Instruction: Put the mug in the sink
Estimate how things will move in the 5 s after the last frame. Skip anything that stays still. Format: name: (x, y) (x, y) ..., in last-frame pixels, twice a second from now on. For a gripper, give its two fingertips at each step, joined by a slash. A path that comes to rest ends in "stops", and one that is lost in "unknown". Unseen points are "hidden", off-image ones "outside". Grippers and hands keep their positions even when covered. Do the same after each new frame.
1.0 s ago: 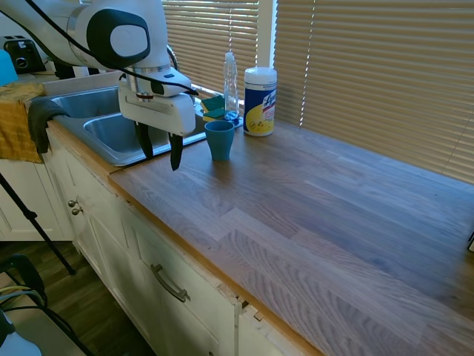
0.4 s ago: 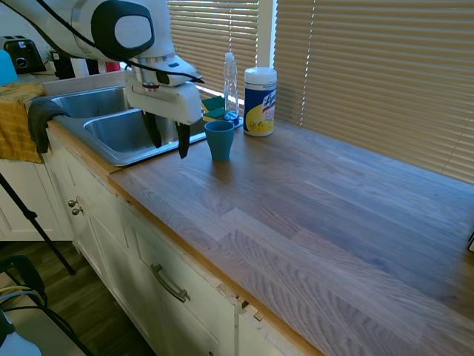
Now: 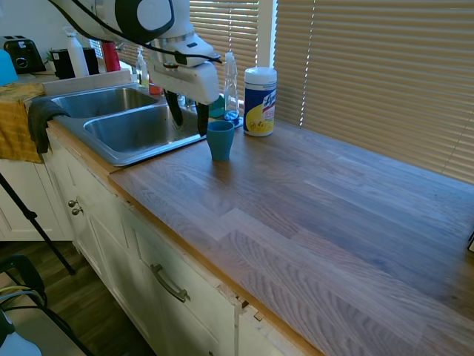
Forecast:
teal mug: (220, 140) (220, 140) (220, 140) (220, 140) (220, 140) (220, 140) (221, 140) (205, 124) (169, 111) (152, 114) (155, 128)
gripper: (204, 134)/(183, 125) (227, 130)/(210, 119) (239, 136)/(223, 124) (239, 151)/(224, 140) (237, 156)/(223, 145) (234, 155)/(226, 148) (231, 150)/(228, 148) (214, 130)/(214, 130) (178, 115)/(178, 115) (156, 113)/(156, 113) (166, 138)/(165, 137)

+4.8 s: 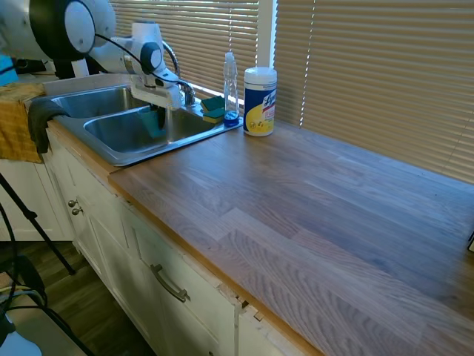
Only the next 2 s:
teal mug: (153, 122) (156, 136) (159, 149) stops
gripper: (161, 127)/(161, 127) (166, 149)/(165, 148) (166, 154)/(166, 154) (167, 153)/(164, 151) (172, 149)/(165, 145)

